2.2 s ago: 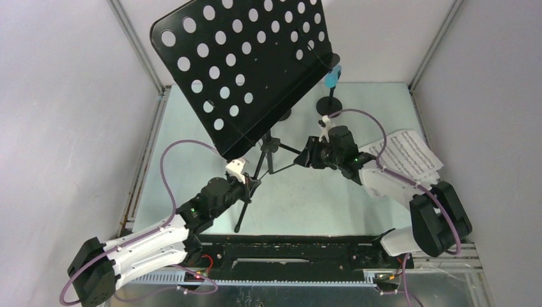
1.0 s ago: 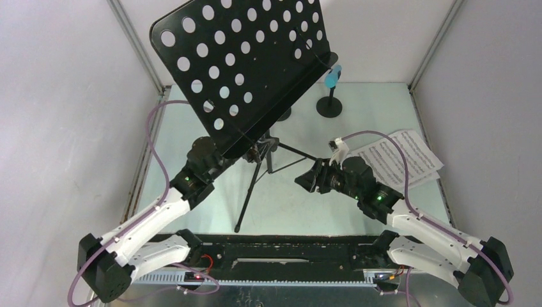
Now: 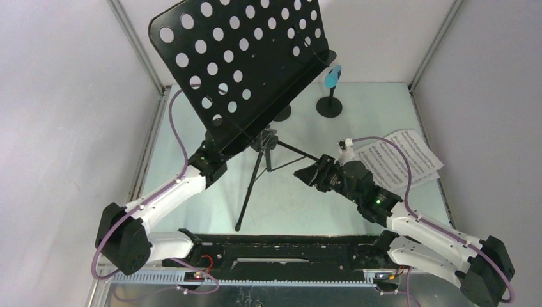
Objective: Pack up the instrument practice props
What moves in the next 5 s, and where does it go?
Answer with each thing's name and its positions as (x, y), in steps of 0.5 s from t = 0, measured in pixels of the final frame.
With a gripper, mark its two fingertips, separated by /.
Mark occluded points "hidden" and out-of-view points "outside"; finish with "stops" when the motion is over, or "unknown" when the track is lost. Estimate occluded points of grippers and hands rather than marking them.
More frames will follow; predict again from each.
robot's right gripper: (295, 173)/(303, 176) (283, 154)/(287, 163) (278, 152)/(281, 162) (278, 151)/(280, 161) (268, 146)/(270, 155) (271, 144)/(272, 153) (272, 145)/(273, 150) (270, 144)/(271, 147) (264, 142)/(267, 143) stops

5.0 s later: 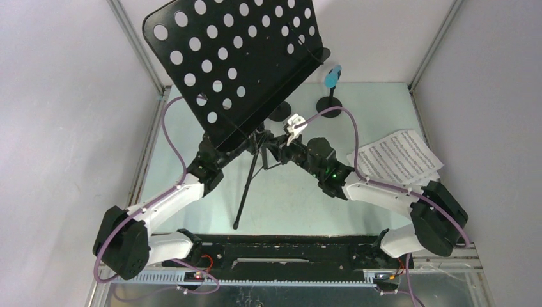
robot's right gripper: (265, 143)/(268, 141) (274, 136)/(281, 135) (270, 145)/(276, 151) (271, 142)/(274, 145) (268, 143)/(271, 145) (268, 146)/(271, 144) (269, 146)/(269, 146) (271, 149)/(275, 144) (281, 136)/(291, 138) (268, 142)/(270, 152) (269, 141)/(270, 148)

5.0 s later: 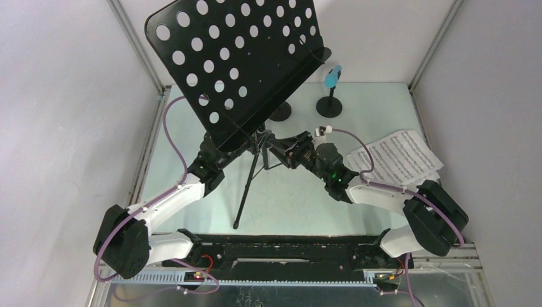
robot's right gripper: (269, 141)/(271, 147) (268, 145)/(268, 145) (265, 144)/(265, 144) (255, 155)/(255, 155) (268, 142)/(277, 142) (269, 137)/(273, 144) (267, 139)/(270, 146) (265, 143)/(265, 143) (264, 141)/(264, 141) (261, 146)/(261, 146) (278, 132)/(286, 131)

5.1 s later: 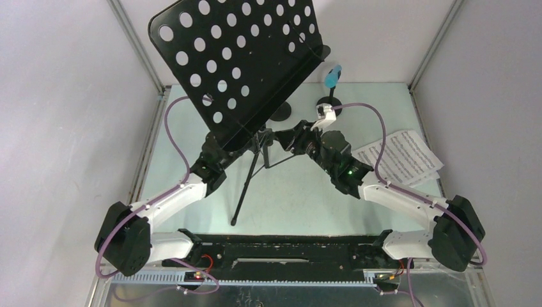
robot's right gripper: (276, 133)/(284, 133) (270, 139)/(277, 142) (269, 143)/(274, 145) (269, 143)/(272, 144) (266, 147)/(270, 142) (268, 148)/(271, 143) (273, 150)/(289, 139) (279, 143)/(288, 146) (270, 149)/(276, 157) (266, 146)/(270, 151) (264, 147)/(267, 149)

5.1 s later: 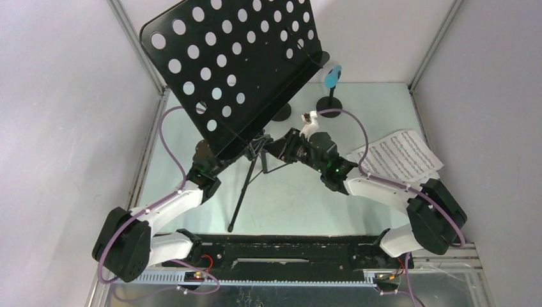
robot's right gripper: (263, 147)/(267, 148) (264, 152)/(267, 146) (264, 158)/(270, 146) (282, 149)/(295, 143) (274, 147)/(280, 152) (268, 149)/(271, 152) (265, 149)/(268, 150) (265, 153)/(269, 148) (260, 165)/(270, 146) (280, 147)/(301, 139) (277, 145)/(283, 155)

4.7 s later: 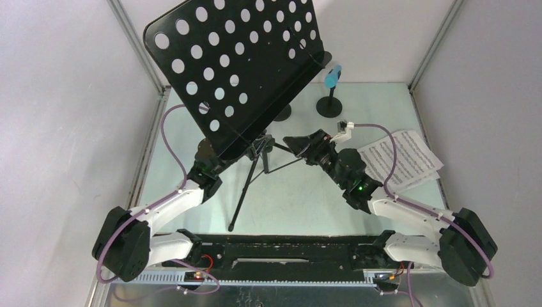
robot's right gripper: (285, 138)/(295, 143) (272, 146)/(277, 155) (267, 144)/(268, 146) (267, 144)/(267, 144) (266, 146)/(266, 146) (264, 153)/(268, 147) (278, 152)/(292, 144) (274, 144)/(285, 147) (270, 146)/(275, 151) (269, 147)/(272, 149) (269, 152)/(273, 147)

